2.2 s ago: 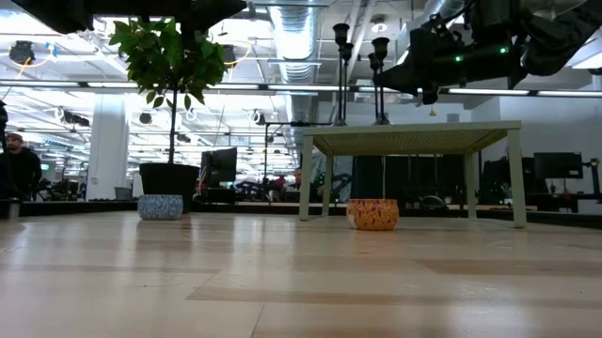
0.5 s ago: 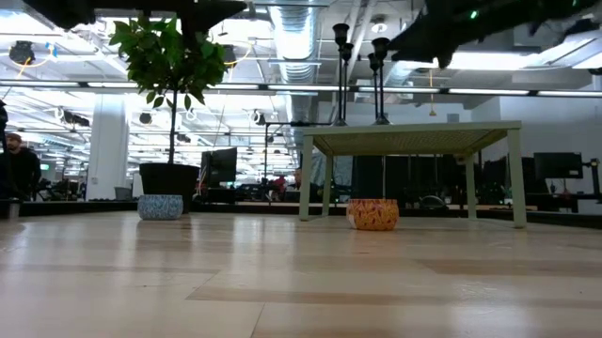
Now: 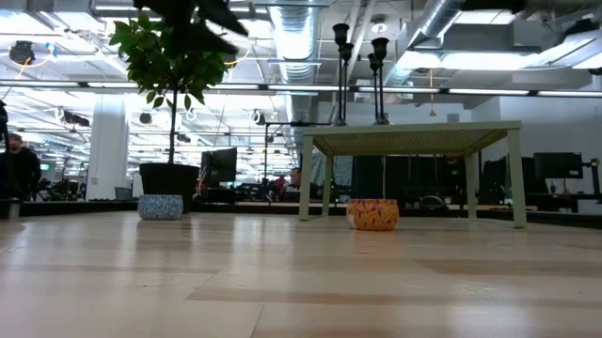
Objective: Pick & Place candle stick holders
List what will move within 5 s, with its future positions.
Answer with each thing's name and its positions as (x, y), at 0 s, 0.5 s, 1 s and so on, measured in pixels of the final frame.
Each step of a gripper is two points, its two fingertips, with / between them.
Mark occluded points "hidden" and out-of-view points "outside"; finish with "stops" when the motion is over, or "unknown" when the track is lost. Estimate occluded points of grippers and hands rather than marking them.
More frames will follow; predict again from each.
blue patterned candle holder: (160, 207) (160, 207) (160, 207) (161, 207) (162, 207) (163, 207) (165, 207) (172, 207) (176, 207) (179, 207) (185, 207)
left gripper: (247, 35)/(237, 51) (189, 127)/(199, 119) (173, 164)/(189, 161) (168, 180)/(183, 175) (164, 196)/(176, 189) (158, 211)/(170, 202) (153, 217)/(165, 208) (155, 214)/(168, 207) (163, 210)/(175, 204) (172, 205)/(182, 202) (181, 201)/(190, 199)
right gripper: (461, 8)/(466, 9) (482, 17)/(485, 20) (481, 10)/(483, 24) (481, 10)/(483, 24) (481, 10)/(483, 24) (481, 10)/(483, 24) (481, 10)/(483, 24) (481, 11)/(484, 25) (482, 13)/(485, 27) stops

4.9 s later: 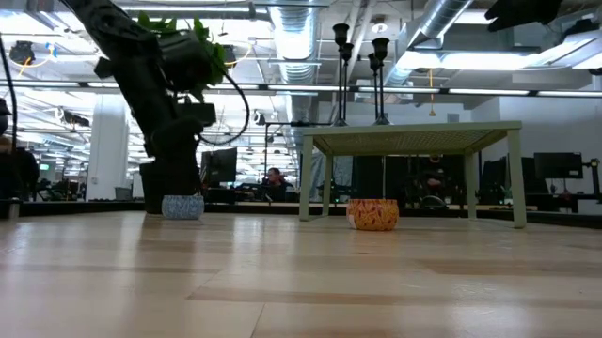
blue patterned candle holder: (182, 207) (194, 206) (206, 205) (214, 207) (214, 207) (194, 207) (176, 207) (170, 207) (165, 207) stops
left gripper: (179, 202)/(188, 200) (188, 198)/(197, 196) (197, 195)/(206, 191) (214, 172)/(222, 169) (220, 198)/(228, 194) (215, 208)/(224, 205) (212, 201)/(222, 196) (217, 175)/(223, 165) (221, 149)/(225, 134) (193, 175)/(193, 162) (178, 202)/(176, 192)

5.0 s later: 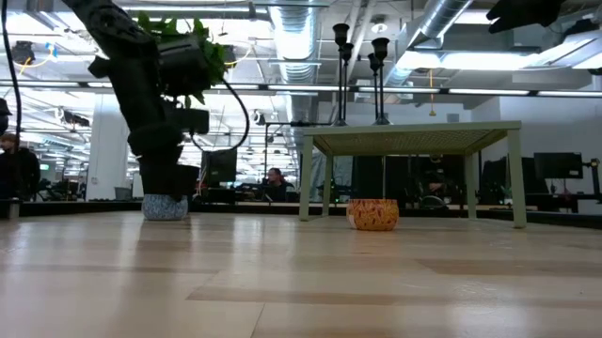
blue patterned candle holder: (165, 207) (141, 207) (111, 207) (73, 207) (73, 207) (73, 207) (73, 207) (73, 207) (74, 207) stops
left gripper: (178, 202)/(176, 192) (164, 206)/(166, 198) (156, 194)/(159, 186) (154, 157)/(156, 149) (130, 173)/(136, 166) (106, 188)/(117, 183) (97, 185)/(106, 181) (78, 187)/(85, 185) (65, 202)/(71, 199) (80, 203)/(79, 200) (80, 212)/(82, 204)

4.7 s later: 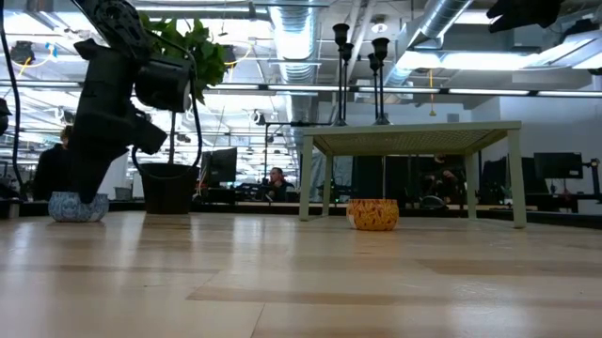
blue patterned candle holder: (78, 207) (79, 207) (80, 207) (87, 207) (107, 207) (117, 207) (119, 207) (138, 190) (215, 125) (250, 128) (312, 164)
left gripper: (87, 204)/(82, 200) (76, 217)/(83, 207) (78, 217)/(87, 207) (81, 217)/(89, 207) (96, 217)/(89, 207) (129, 216)/(104, 206) (133, 215)/(106, 204) (156, 195)/(122, 189) (237, 120)/(198, 134) (275, 119)/(233, 142) (340, 160)/(291, 181)
right gripper: (486, 15)/(489, 30) (486, 15)/(489, 30) (486, 15)/(489, 30) (486, 15)/(489, 30) (484, 13)/(486, 27) (479, 9)/(481, 24) (431, 33)/(429, 52) (422, 25)/(416, 45) (457, 8)/(452, 23) (462, 51)/(495, 54) (485, 61)/(508, 58)

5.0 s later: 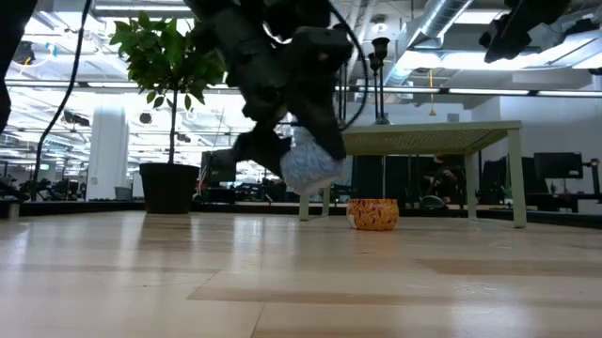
blue patterned candle holder: (312, 164) (318, 199) (323, 214) (327, 217) (332, 219) stops
orange speckled candle holder: (373, 214) (373, 214) (372, 214) (371, 214) (371, 214) (373, 211) (376, 207) (414, 136) (454, 86) (447, 102) (432, 114)
left gripper: (340, 160)/(291, 181) (341, 188)/(291, 201) outside outside outside outside outside outside outside outside outside
right gripper: (485, 61)/(508, 58) (469, 99)/(478, 78) (442, 135)/(443, 113) (407, 172)/(405, 158) (373, 208)/(367, 203) (376, 214)/(367, 204) (380, 220)/(367, 205) (421, 148)/(400, 132) (457, 94)/(443, 81) (445, 111)/(444, 102) (429, 123)/(432, 115)

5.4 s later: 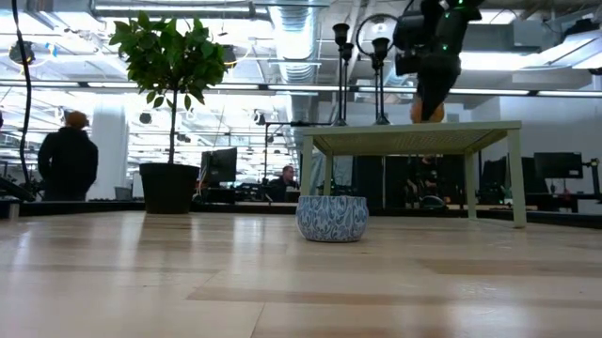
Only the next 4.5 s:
orange speckled candle holder: (427, 112) (448, 96) (445, 113) (441, 124) (439, 133) (438, 134) hidden hidden hidden hidden
right gripper: (424, 121)/(428, 113) (436, 103)/(459, 99) (428, 119)/(459, 117) (425, 129)/(455, 128) (424, 135)/(451, 135) (421, 134)/(452, 135) (431, 115)/(457, 119) (457, 114)/(468, 117) (468, 129)/(472, 130) (452, 140)/(457, 141)

